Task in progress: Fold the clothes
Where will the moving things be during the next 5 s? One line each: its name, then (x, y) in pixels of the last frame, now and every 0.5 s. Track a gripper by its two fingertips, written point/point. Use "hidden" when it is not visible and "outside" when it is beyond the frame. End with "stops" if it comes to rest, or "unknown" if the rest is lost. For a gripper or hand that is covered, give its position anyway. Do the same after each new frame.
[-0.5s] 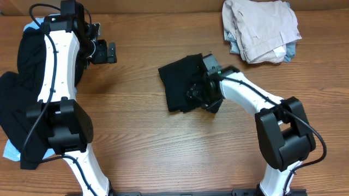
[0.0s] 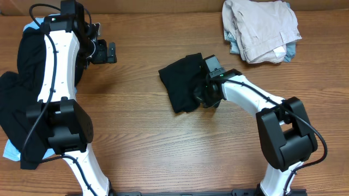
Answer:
folded black garment: (187, 83) (212, 52) (237, 21) (258, 10) (267, 22) (268, 23) stops
robot's right gripper: (200, 98)/(201, 98) (224, 47)/(224, 47) (259, 0)/(260, 1) (267, 12)/(268, 13) (271, 36)/(284, 52) (285, 32)/(312, 45) (282, 72)/(313, 84) (265, 76)/(297, 78) (249, 105)/(277, 101) (248, 109)/(274, 108) (247, 111)/(273, 110)

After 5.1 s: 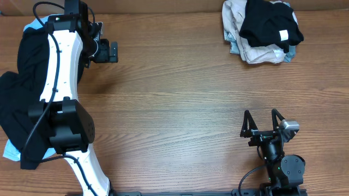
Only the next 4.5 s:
robot's left gripper: (92, 62)/(117, 59) (95, 53)/(123, 53) (101, 31)/(140, 44) (108, 90)/(139, 99) (99, 108)/(129, 113) (99, 113)/(128, 117) stops

